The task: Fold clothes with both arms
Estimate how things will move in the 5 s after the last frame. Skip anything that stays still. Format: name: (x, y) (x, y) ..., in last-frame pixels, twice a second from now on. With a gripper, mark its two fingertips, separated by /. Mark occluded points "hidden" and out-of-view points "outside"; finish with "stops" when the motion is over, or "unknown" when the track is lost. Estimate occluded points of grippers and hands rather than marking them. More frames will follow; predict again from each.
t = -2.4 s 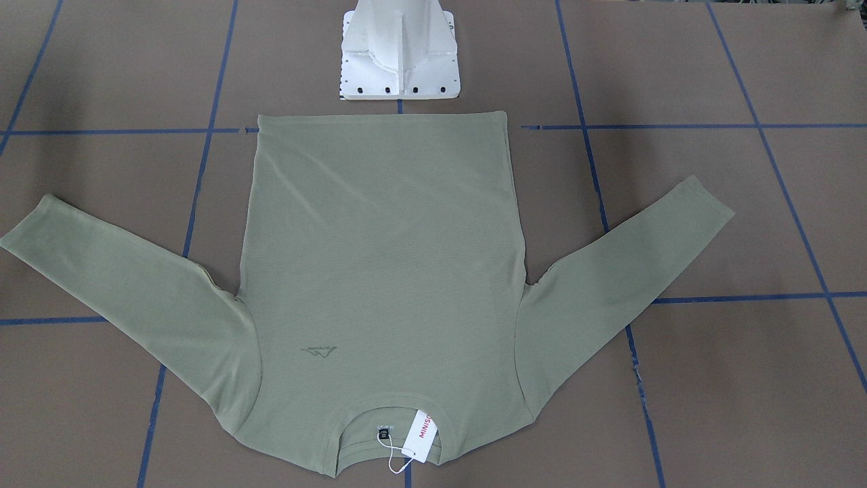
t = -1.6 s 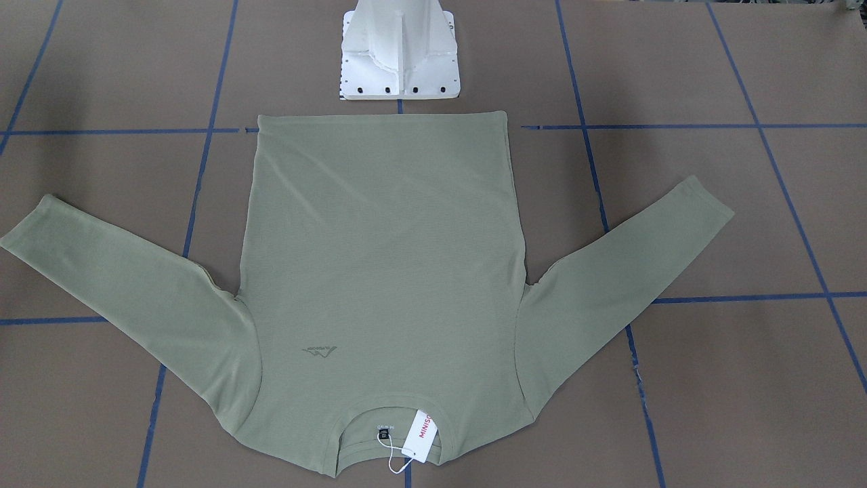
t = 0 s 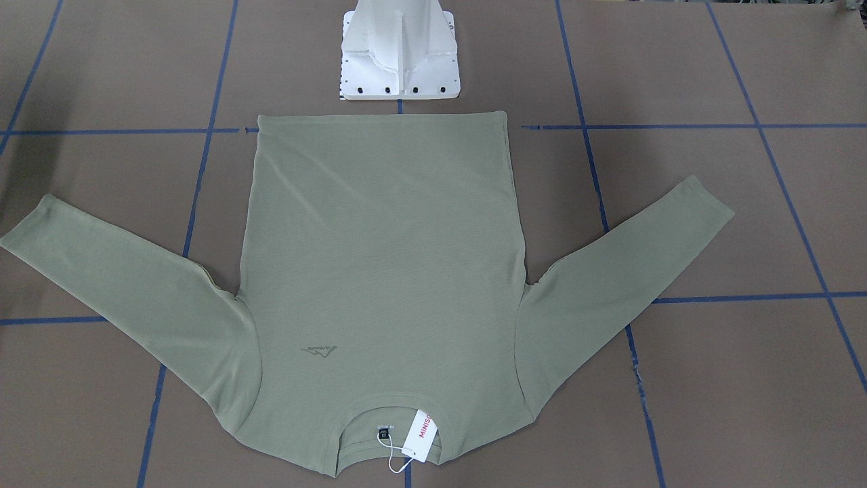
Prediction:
green long-sleeved shirt: (381, 289) (381, 289) (381, 289) (381, 289) (381, 289) (382, 289) (385, 289) (391, 289) (408, 290) (418, 290) (419, 289)
robot's right gripper: outside (20, 240)/outside (27, 240)/outside (25, 242)/outside (22, 244)/(3, 246) (18, 245)/(17, 245) (31, 228)/(30, 228) (97, 224)/(96, 223) (300, 269)/(299, 269) (462, 296)/(461, 296) (515, 283)/(514, 283)

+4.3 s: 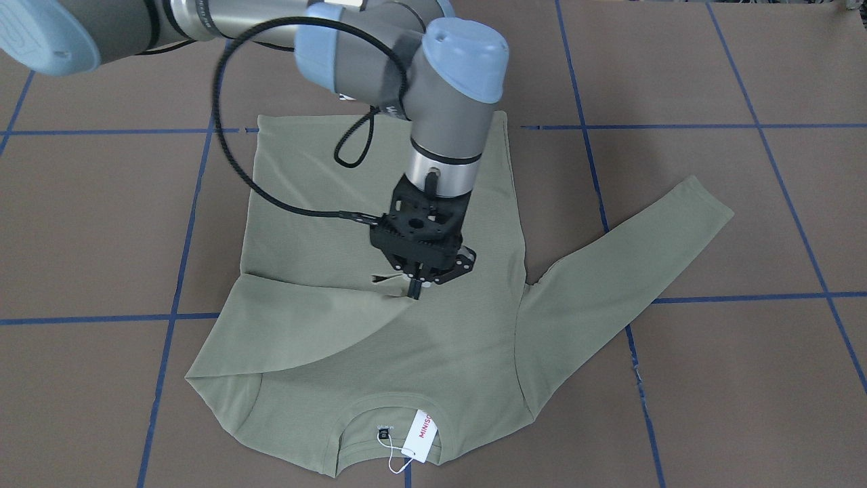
robot's left gripper: outside outside outside outside outside outside/(808, 181) (779, 192)/(730, 173) (723, 190)/(680, 172) (711, 190)/(674, 175) (697, 189)/(676, 180) (690, 187)/(682, 183)
robot's right gripper: (405, 294)/(403, 294) (498, 286)/(496, 286) (517, 286)/(515, 286) (546, 296)/(503, 288) (473, 308)/(401, 297) (195, 279)/(111, 287) outside outside stops

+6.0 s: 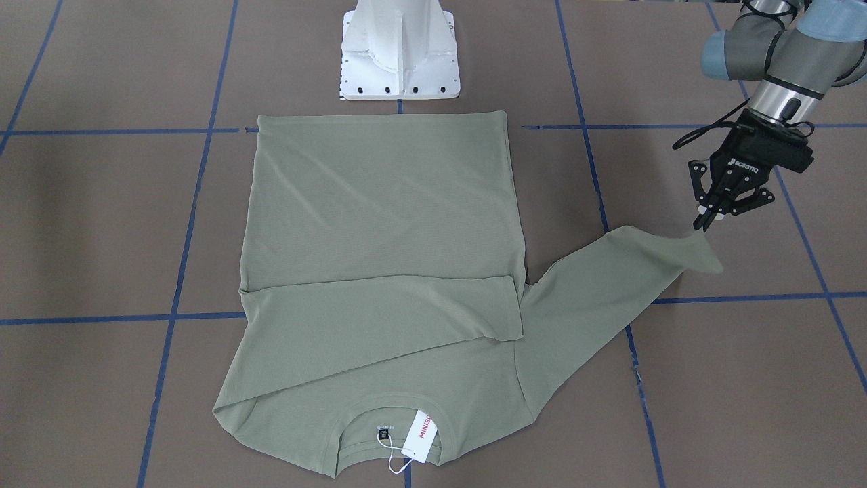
green long-sleeved shirt: (415, 293) (400, 294) (391, 292) (386, 291) stops
robot's left gripper: (696, 238)/(695, 238) (619, 283)/(618, 283) (449, 293)/(447, 293) (348, 271)/(346, 270) (312, 257)/(311, 257) (287, 235)/(285, 234) (304, 235)/(260, 209) (409, 232)/(357, 203) (526, 254)/(475, 218) (615, 268)/(564, 227) (624, 270)/(574, 229)
robot's right gripper: outside outside outside outside outside outside outside outside (241, 245)/(177, 250) (374, 266)/(323, 264) (384, 277)/(344, 275)

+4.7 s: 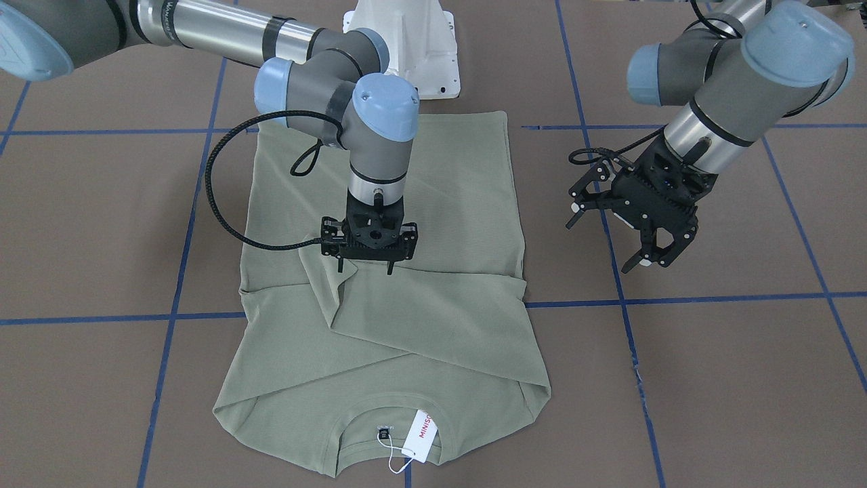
robot's right gripper: (387, 271)/(340, 269) (379, 278)/(345, 278) (371, 278)/(342, 279) (365, 278)/(339, 279) (364, 277)/(338, 278) (357, 274)/(334, 274) (340, 273)/(340, 273) (349, 270)/(340, 270) (359, 272)/(328, 271) stops

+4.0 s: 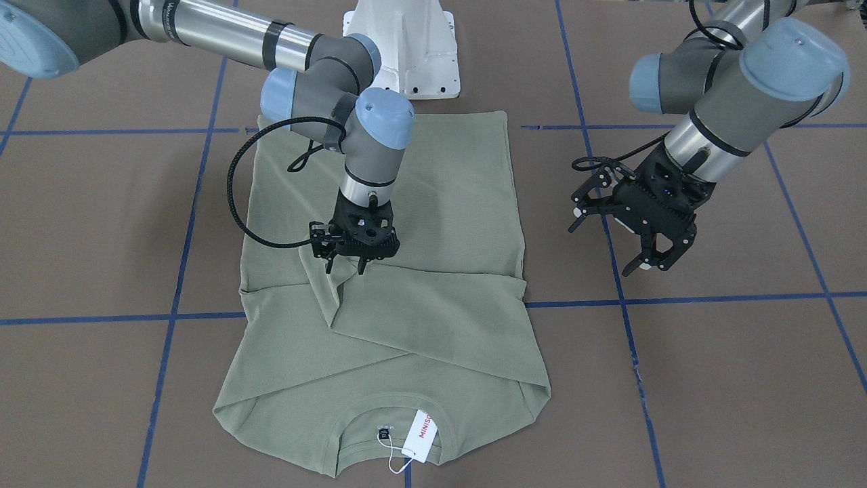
robot's right gripper: (359, 271)/(328, 271) (357, 271)/(333, 267) (359, 267)/(340, 263) (359, 266)/(340, 263) (357, 268)/(338, 266) (354, 271)/(335, 268) (354, 272)/(334, 269) (344, 272)/(342, 272) (333, 277)/(331, 276) stops

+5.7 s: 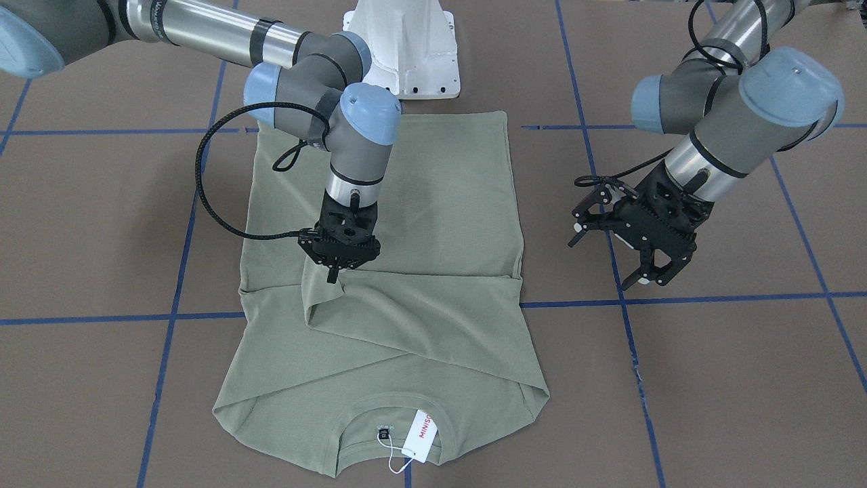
robot's left gripper: (620, 286)/(572, 246) (620, 287)/(572, 247) (620, 287)/(572, 248) (620, 288)/(572, 249) (619, 288)/(572, 248) (619, 288)/(572, 248) (619, 288)/(571, 248) (618, 280)/(567, 244) (598, 208)/(550, 183) (548, 158)/(512, 143) (520, 135)/(493, 129)
robot's right gripper: (331, 280)/(331, 280) (348, 298)/(327, 294) (347, 300)/(325, 298) (337, 299)/(335, 299) (309, 297)/(307, 297) (268, 300)/(266, 300) (250, 311)/(246, 311) (298, 297)/(254, 303) (301, 223)/(251, 226) (290, 152)/(251, 153) (280, 121)/(247, 120)

